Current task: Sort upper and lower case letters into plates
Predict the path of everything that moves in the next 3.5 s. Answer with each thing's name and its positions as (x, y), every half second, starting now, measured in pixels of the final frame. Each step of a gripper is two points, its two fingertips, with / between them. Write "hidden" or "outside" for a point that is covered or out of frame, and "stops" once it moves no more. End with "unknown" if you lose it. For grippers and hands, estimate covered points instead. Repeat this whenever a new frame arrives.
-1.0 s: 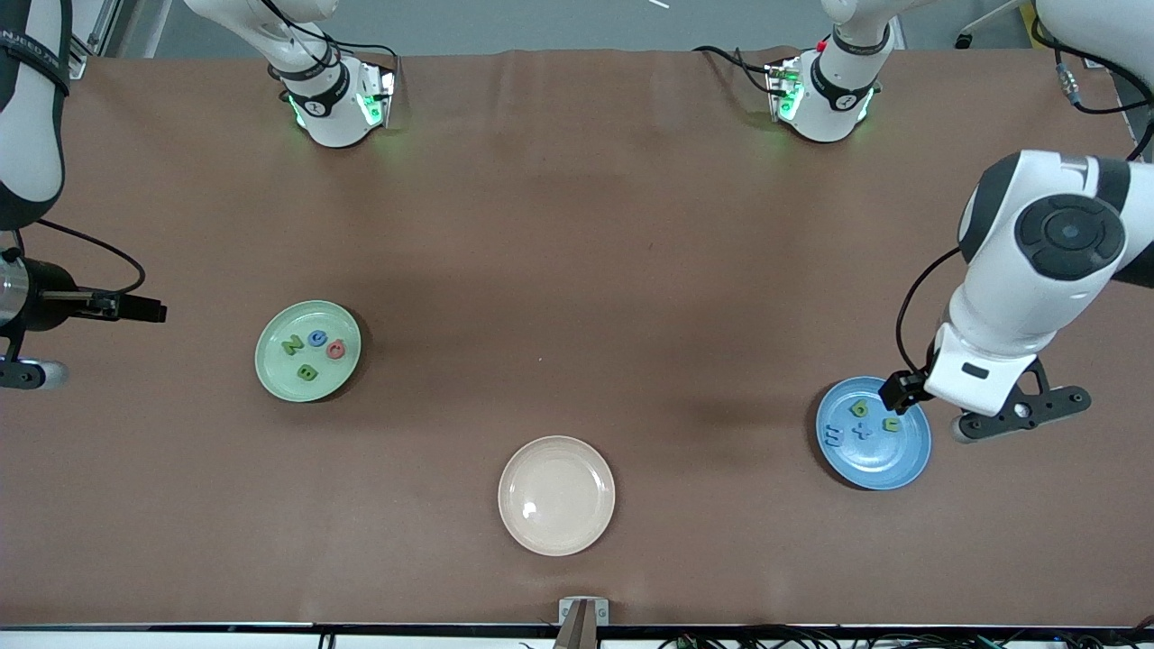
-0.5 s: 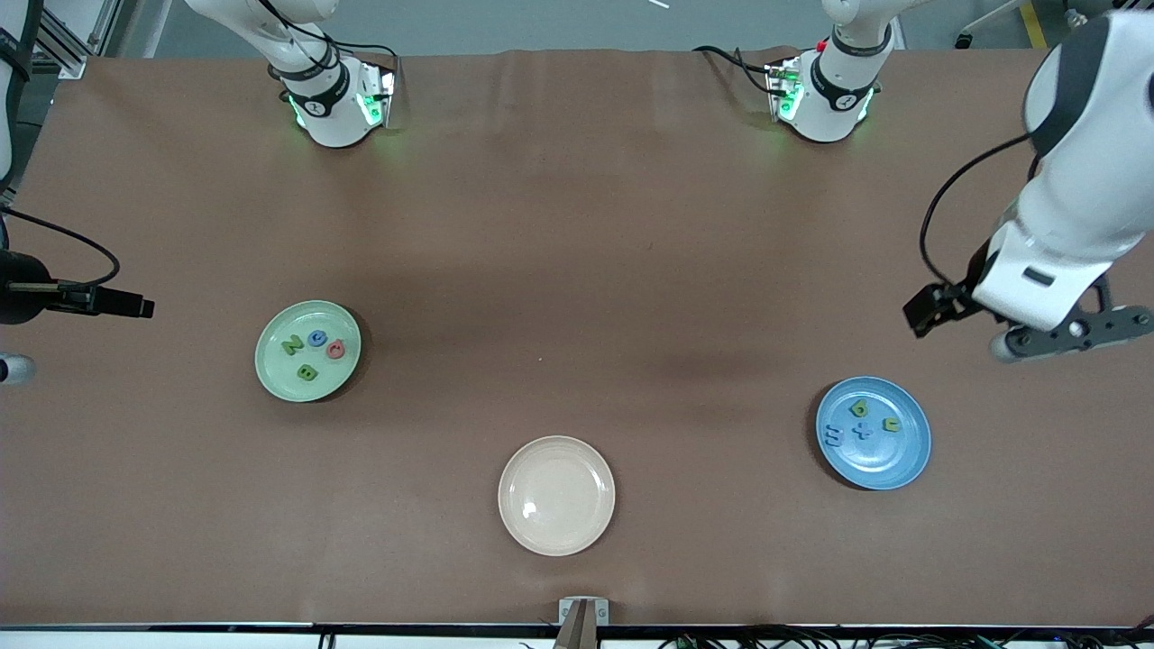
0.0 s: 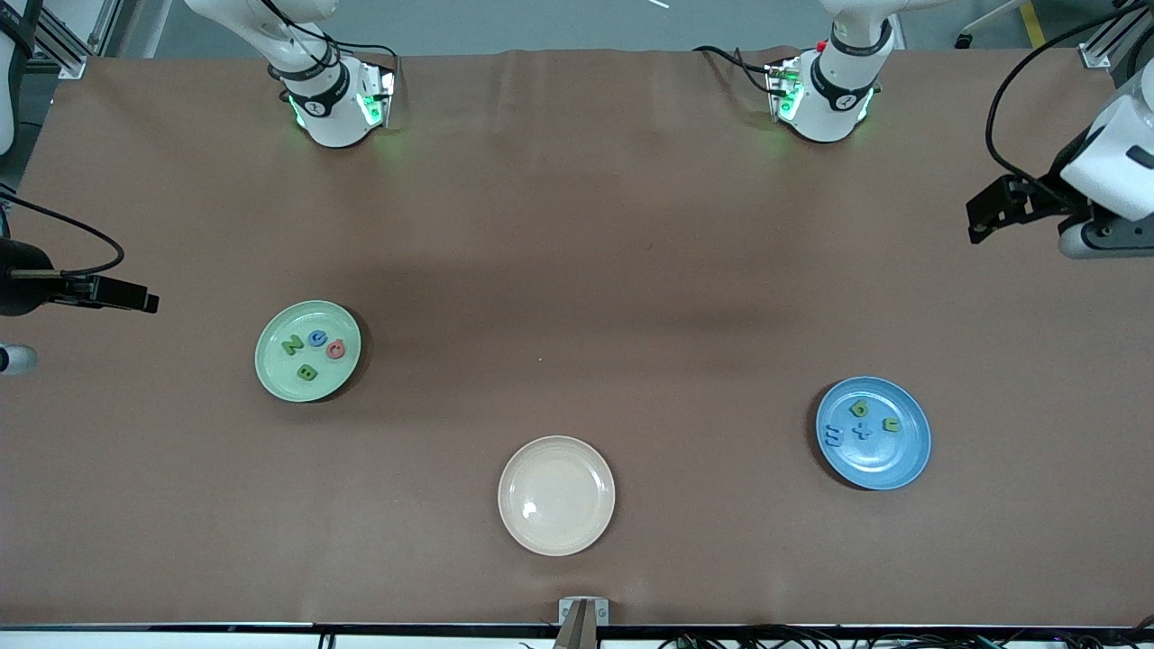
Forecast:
robot's left gripper: (972, 242)/(1054, 239) (960, 195)/(1037, 197) (960, 192)/(1038, 194) (962, 195)/(1039, 197) (967, 197)/(1045, 198) stops
robot's right gripper: (90, 300)/(156, 305) (97, 288)/(165, 291) (87, 262)/(156, 266) (72, 239)/(142, 243) (67, 220)/(137, 225) stops

